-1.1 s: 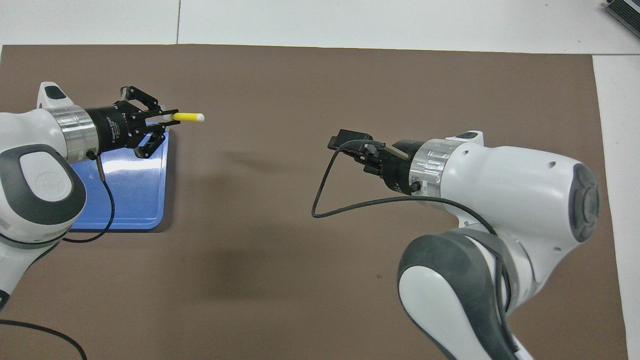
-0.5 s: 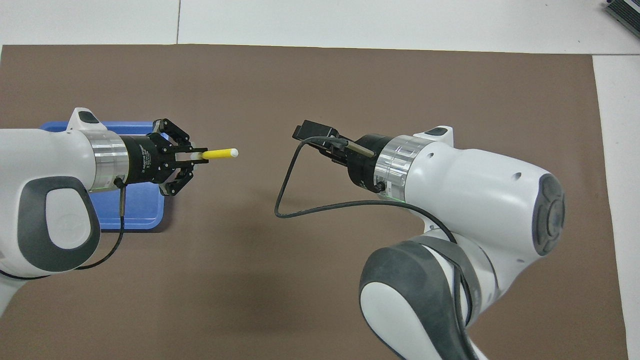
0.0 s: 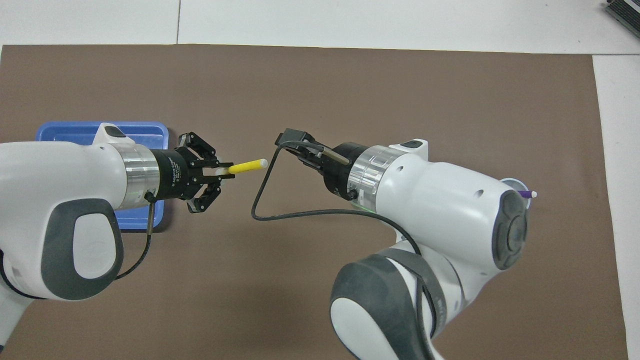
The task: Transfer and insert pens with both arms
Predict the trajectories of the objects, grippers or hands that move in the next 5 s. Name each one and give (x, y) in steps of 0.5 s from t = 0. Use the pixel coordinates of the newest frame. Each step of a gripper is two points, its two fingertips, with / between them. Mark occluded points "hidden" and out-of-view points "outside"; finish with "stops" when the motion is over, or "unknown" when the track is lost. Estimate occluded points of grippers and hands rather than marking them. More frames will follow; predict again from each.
yellow pen: (241, 168) (246, 173) (246, 173) (246, 173) (246, 173) (246, 173) (246, 173) (246, 173) (246, 173) (277, 177) (321, 183)
robot's left gripper: (228, 164)/(229, 173) (236, 170)/(238, 178) (236, 169)/(237, 178) (235, 169)/(237, 178) (235, 169)/(236, 177) (235, 169)/(236, 178) (234, 169)/(235, 178) (234, 169)/(235, 178) (233, 169)/(235, 178) (219, 147)/(228, 195) (213, 154)/(208, 202)
robot's right gripper: (307, 158)/(281, 140) (273, 179)/(245, 163) (275, 168)/(255, 156) (273, 164)/(257, 154) (274, 165)/(255, 154) (271, 166)/(255, 156) (267, 165)/(258, 159) (265, 166)/(258, 161) (265, 166)/(258, 161) (277, 167)/(270, 163) (369, 178)/(361, 179)

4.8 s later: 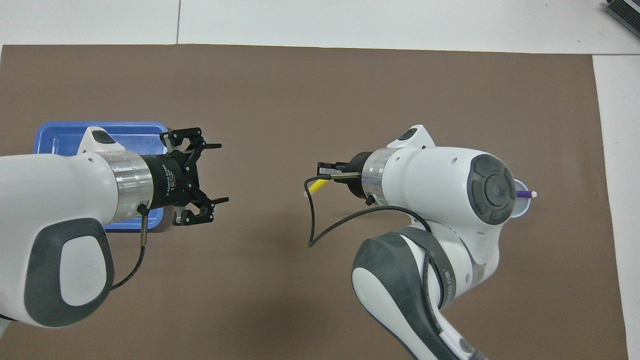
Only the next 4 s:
yellow pen: (321, 183) hidden hidden hidden (500, 194) stops
robot's left gripper: (217, 147)/(224, 195) (191, 187)/(162, 220) (146, 209)/(103, 215) (109, 211)/(63, 210) (87, 202)/(39, 204) (88, 191)/(40, 192) (77, 168)/(26, 167) (71, 152)/(17, 150) (82, 148)/(27, 148)
robot's right gripper: (327, 171)/(319, 170) (430, 177)/(422, 180) (506, 166)/(500, 173) (514, 174)/(508, 179) (511, 179)/(495, 192) (547, 179)/(509, 205) (575, 173)/(529, 196) (568, 167)/(520, 185) (573, 164)/(525, 181)

